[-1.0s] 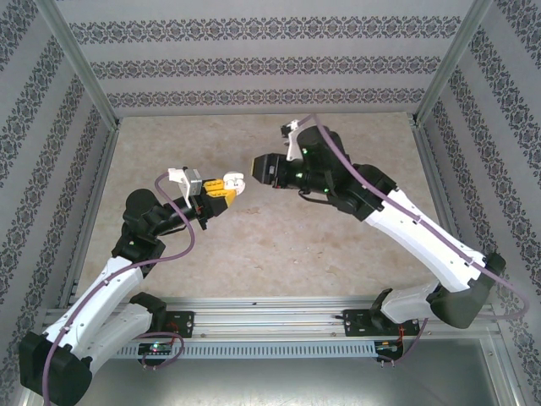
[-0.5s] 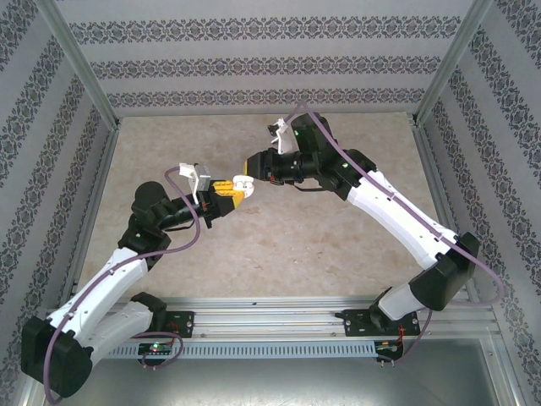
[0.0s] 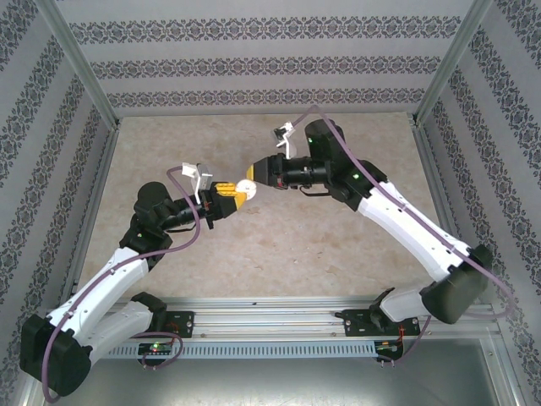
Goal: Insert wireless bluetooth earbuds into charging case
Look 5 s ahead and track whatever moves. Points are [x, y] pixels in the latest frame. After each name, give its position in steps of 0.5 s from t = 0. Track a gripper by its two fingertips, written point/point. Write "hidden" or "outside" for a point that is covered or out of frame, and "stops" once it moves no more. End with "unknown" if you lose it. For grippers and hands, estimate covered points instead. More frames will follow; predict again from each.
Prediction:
white round earbud charging case: [246, 189] [238, 184] [230, 203] [228, 207] hidden hidden [224, 233] stops
robot's left gripper: [242, 189]/[243, 190] [234, 184]/[235, 185] [225, 206]/[226, 206] [227, 202]/[229, 202] [228, 223]/[230, 222] [220, 229]/[230, 228] [198, 196]/[220, 200] [164, 180]/[196, 187] [156, 186]/[187, 191] [161, 184]/[191, 187] [167, 193]/[196, 196]
robot's right gripper: [247, 173]/[250, 174] [283, 189]/[288, 188] [313, 204]/[320, 205] [336, 214]/[346, 216] [340, 222]/[350, 225] [344, 220]/[362, 224] [361, 205]/[391, 213] [367, 194]/[398, 201] [357, 185]/[387, 187] [354, 183]/[382, 185] [352, 183]/[381, 184]

